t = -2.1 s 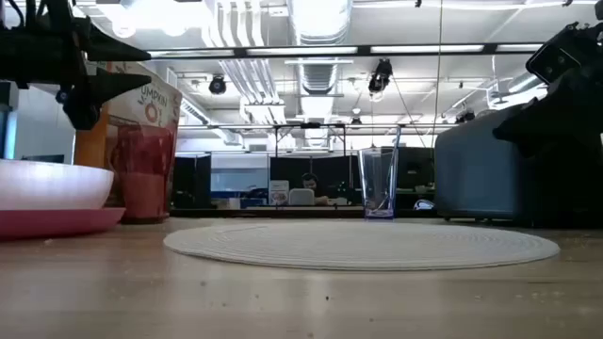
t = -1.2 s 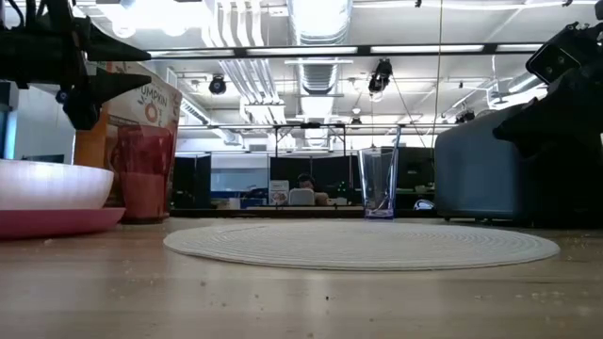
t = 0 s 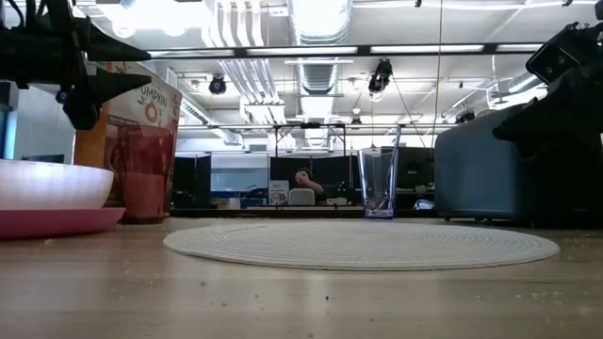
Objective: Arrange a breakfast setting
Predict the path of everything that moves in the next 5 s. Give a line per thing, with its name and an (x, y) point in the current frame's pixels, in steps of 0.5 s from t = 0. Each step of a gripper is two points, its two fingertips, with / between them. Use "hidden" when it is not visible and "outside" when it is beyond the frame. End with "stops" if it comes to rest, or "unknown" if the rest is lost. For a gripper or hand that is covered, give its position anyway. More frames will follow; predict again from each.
robot's left gripper: (150, 76)/(149, 57) (150, 76)/(149, 57) (150, 76)/(149, 57) (150, 76)/(149, 57) (150, 76)/(149, 57) (150, 76)/(149, 57) (150, 77)/(150, 58) (150, 67)/(146, 45) (152, 39)/(145, 15) (153, 75)/(151, 58) (69, 137)/(62, 125)

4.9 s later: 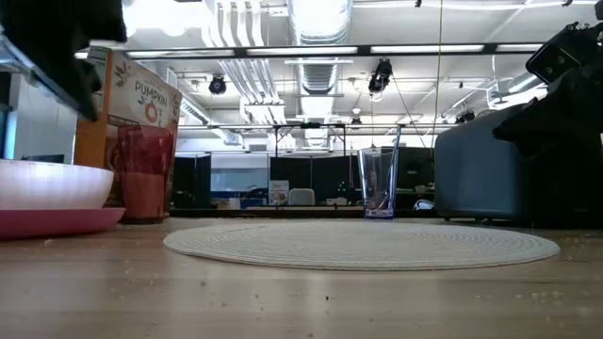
pale pink bowl: (38, 191) (38, 191) (38, 191) (59, 180) (112, 152) (166, 123) (270, 138) (350, 149) (382, 165) (396, 183) (402, 197)
robot's left gripper: (91, 121)/(84, 108) (48, 153)/(46, 144) (43, 180)/(35, 177) (28, 201)/(26, 202) (52, 154)/(52, 154) (144, 126)/(144, 126) (221, 153)/(221, 153) (292, 155)/(292, 155) (323, 177)/(323, 177) (353, 191)/(351, 192) (370, 159)/(360, 163)

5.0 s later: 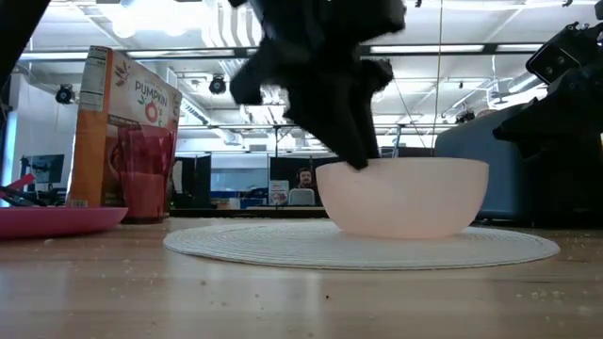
pale pink bowl: (402, 197) (402, 197) (402, 197) (402, 197) (402, 197) (402, 197) (402, 197) (402, 197) (408, 197) (431, 198) (431, 198)
magenta plate: (34, 222) (34, 222) (34, 222) (35, 221) (36, 220) (47, 218) (77, 192) (174, 165) (222, 163) (251, 160) (233, 183)
robot's left gripper: (370, 159)/(360, 163) (263, 131)/(246, 129) (96, 139)/(76, 136) outside outside outside (17, 182)/(16, 182) (104, 152)/(103, 152) (125, 158)/(124, 158) (172, 155)/(171, 155) (151, 174)/(151, 174)

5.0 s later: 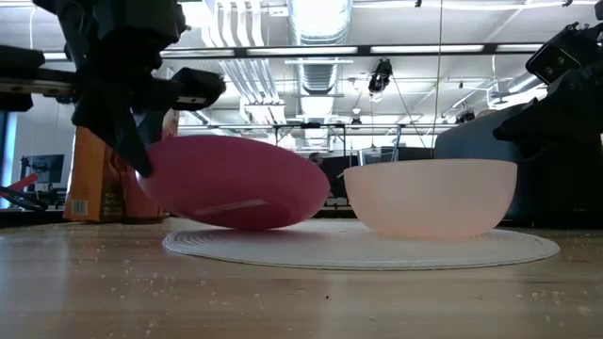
magenta plate: (233, 183) (246, 195) (245, 204) (245, 213) (244, 222) stops
robot's left gripper: (151, 174)/(151, 174) (173, 177)/(165, 178) (179, 177)/(160, 175) (117, 158)/(87, 151) outside outside outside outside outside outside (74, 142)/(74, 142)

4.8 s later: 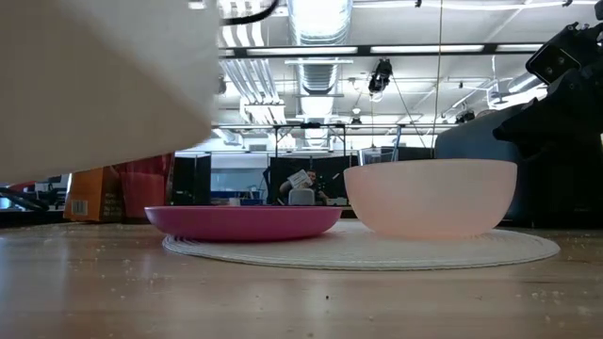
white ceramic mug: (80, 57) (193, 80) (283, 108) (321, 132) (360, 155) (355, 160) (355, 164) (356, 165) (356, 165) (356, 165) (372, 165)
robot's left gripper: outside (128, 173)/(128, 173) (231, 183)/(231, 183) (304, 203)/(304, 203) (328, 196)/(328, 196) (315, 177)/(312, 173) (313, 109)/(311, 106) (192, 15)/(185, 9) (135, 8)/(125, 2) outside outside
robot's right gripper: (510, 121)/(504, 126) (510, 121)/(504, 126) (511, 123)/(504, 124) (508, 119)/(503, 125) (506, 107)/(502, 115) (516, 71)/(512, 81) (539, 73)/(538, 81) (557, 48)/(554, 81) (578, 95)/(569, 121) (564, 124)/(550, 148) (574, 168)/(559, 182)

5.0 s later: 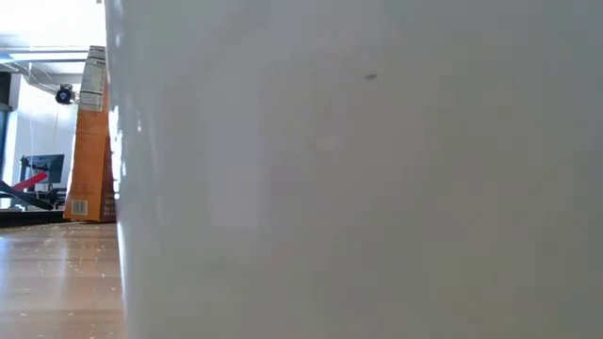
white ceramic mug: (372, 165) (389, 165) (556, 165) hidden hidden hidden hidden hidden hidden hidden hidden
robot's left gripper: outside (123, 11)/(112, 6) (145, 10)/(136, 6) (162, 11)/(154, 8) (171, 1)/outside (179, 1)/outside (174, 12)/(167, 11) (172, 14)/(166, 14) (183, 14)/(178, 13) (205, 12)/(202, 11) (212, 17)/(209, 16)
robot's right gripper: (574, 168)/(559, 182) outside outside outside outside outside outside outside outside outside outside

